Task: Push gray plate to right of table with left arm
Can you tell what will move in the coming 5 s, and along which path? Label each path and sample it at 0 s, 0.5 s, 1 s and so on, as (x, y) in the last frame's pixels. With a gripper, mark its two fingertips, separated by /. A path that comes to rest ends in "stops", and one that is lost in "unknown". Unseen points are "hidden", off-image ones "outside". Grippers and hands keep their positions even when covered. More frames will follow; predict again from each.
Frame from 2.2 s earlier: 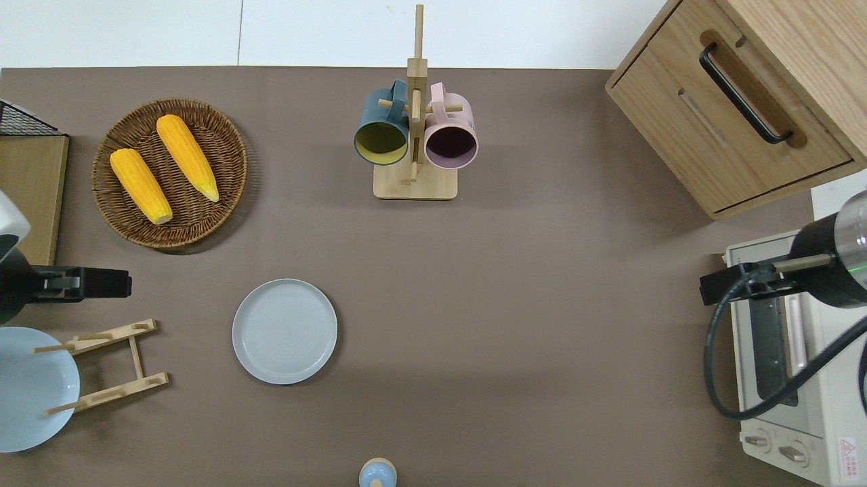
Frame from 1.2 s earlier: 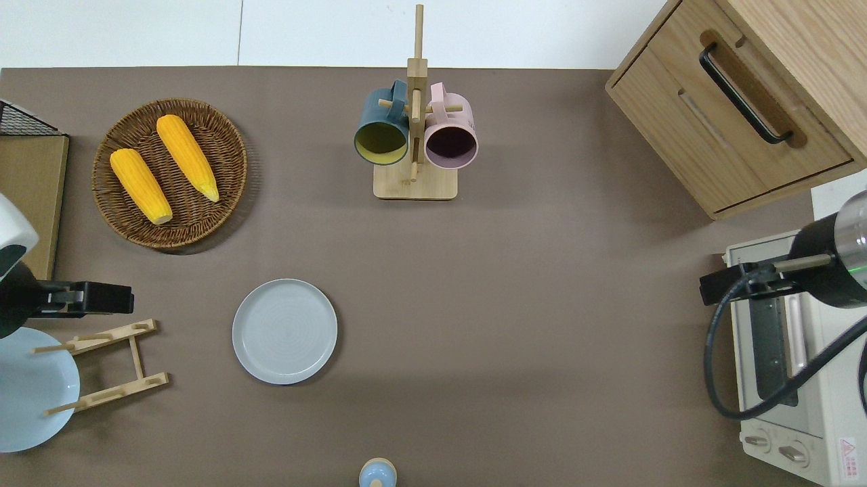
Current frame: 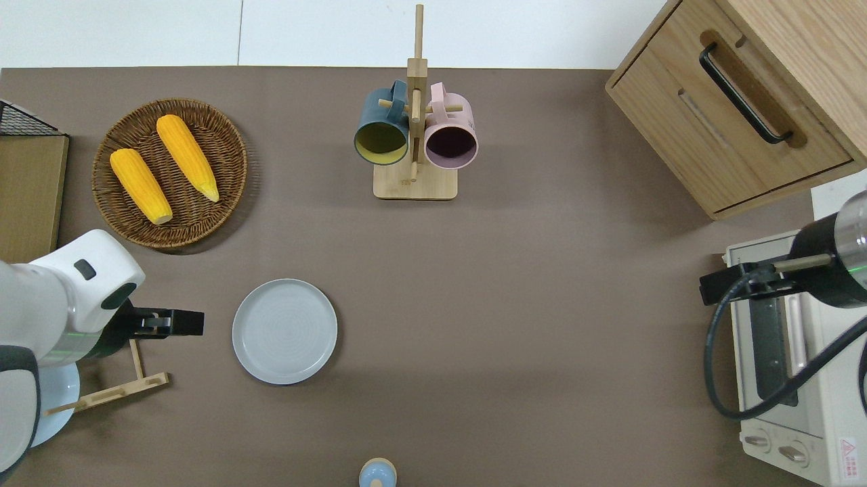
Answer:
gray plate: (284, 331) (284, 331) (284, 331) (284, 331) (284, 331) (284, 331) (284, 331) (284, 331) (286, 331) (291, 331) (307, 331)
robot's left gripper: (202, 333)/(138, 335) (219, 335)/(159, 336) (227, 336)/(170, 338) (233, 336)/(178, 338) (244, 338)/(192, 339) (258, 340)/(209, 341) (261, 340)/(214, 341) (259, 340)/(221, 341) (247, 340)/(238, 340) (243, 338)/(241, 338) (264, 339)/(264, 339)

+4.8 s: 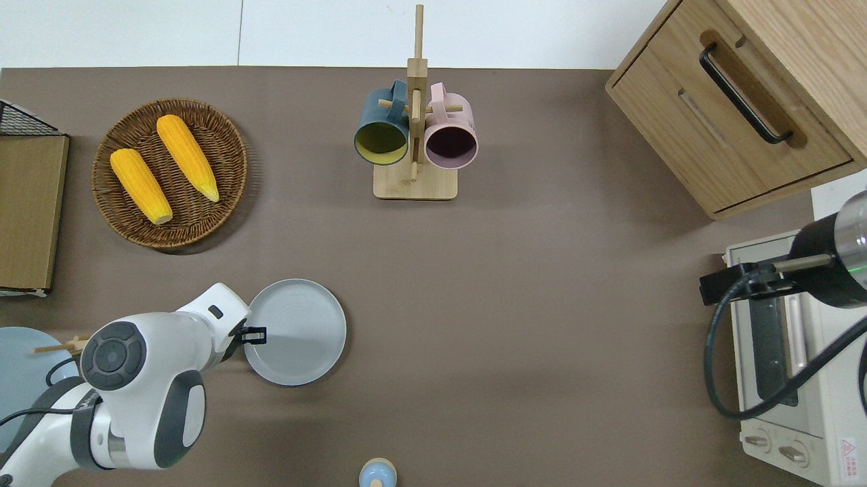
gray plate: (294, 331) (327, 331) (359, 331) (381, 331) (414, 327) (439, 320) (461, 312) (473, 310) (511, 316) (538, 324) (550, 326)
robot's left gripper: (249, 338)/(248, 338) (283, 341)/(282, 341) (313, 342)/(313, 342) (337, 342)/(337, 342) (364, 341)/(364, 341) (391, 335)/(391, 335) (418, 328)/(417, 328) (448, 331)/(448, 331) (476, 340)/(476, 340) (498, 345)/(497, 345) (504, 345)/(502, 345)

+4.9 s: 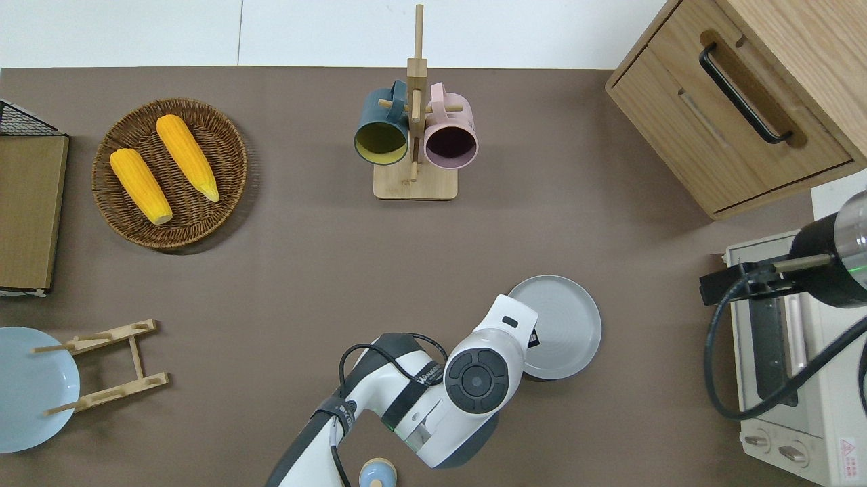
robot's left gripper: (504, 345)/(503, 345) (519, 337)/(490, 347) (522, 330)/(477, 344) (512, 326)/(465, 339) (492, 322)/(444, 333) (460, 319)/(410, 327) (414, 319)/(360, 324) (367, 320)/(309, 324) (306, 317)/(246, 320) (215, 322)/(152, 322) (142, 321)/(76, 321)

